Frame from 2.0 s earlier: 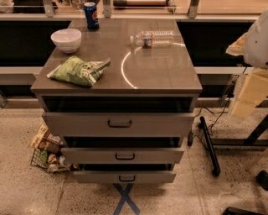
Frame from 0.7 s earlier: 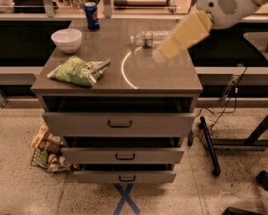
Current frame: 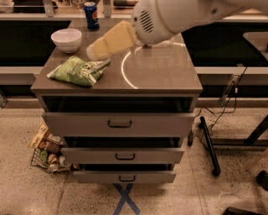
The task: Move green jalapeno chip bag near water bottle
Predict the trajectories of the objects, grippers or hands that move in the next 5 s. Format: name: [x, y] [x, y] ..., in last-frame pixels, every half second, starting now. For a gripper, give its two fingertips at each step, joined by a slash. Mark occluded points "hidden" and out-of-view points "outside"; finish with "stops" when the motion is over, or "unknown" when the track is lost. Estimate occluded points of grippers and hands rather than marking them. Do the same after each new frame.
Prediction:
green jalapeno chip bag: [78, 72] [78, 72] [78, 72] [78, 72] [78, 72] [78, 72] [77, 71] [60, 75] [51, 78] stops
robot gripper with yellow fingers: [88, 55]/[112, 29] [81, 59]/[106, 35] [74, 64]/[100, 41] [79, 78]/[103, 57] [79, 84]/[101, 64] [75, 87]/[95, 68] [74, 87]/[93, 68] [78, 81]/[86, 72] [81, 76]/[82, 74] [82, 75]/[83, 72] [84, 70]/[85, 68]

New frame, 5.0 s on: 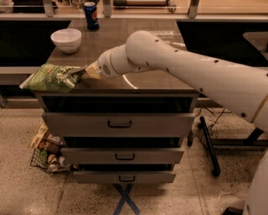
green jalapeno chip bag: [53, 79] [53, 77] [52, 78] [52, 78] [50, 77] [49, 76] [47, 74] [65, 71] [101, 63] [126, 56] [143, 55]
robot gripper with yellow fingers: [84, 70]/[85, 68] [82, 69]/[89, 60] [78, 76]/[100, 50] [73, 77]/[96, 51] [68, 73]/[84, 54] [65, 69]/[73, 59] [64, 67]/[66, 64] [80, 63]/[81, 60] [111, 56]/[112, 53] [133, 47]/[135, 45] [153, 45]/[155, 42]

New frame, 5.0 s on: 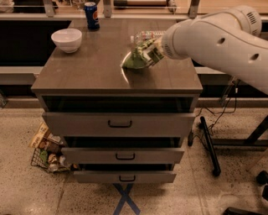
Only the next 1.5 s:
green jalapeno chip bag: [143, 55] [151, 54] [151, 58] [146, 64]
robot gripper with yellow fingers: [153, 45]/[155, 42] [163, 44]/[164, 41] [158, 48]/[167, 41] [146, 55]/[168, 40]

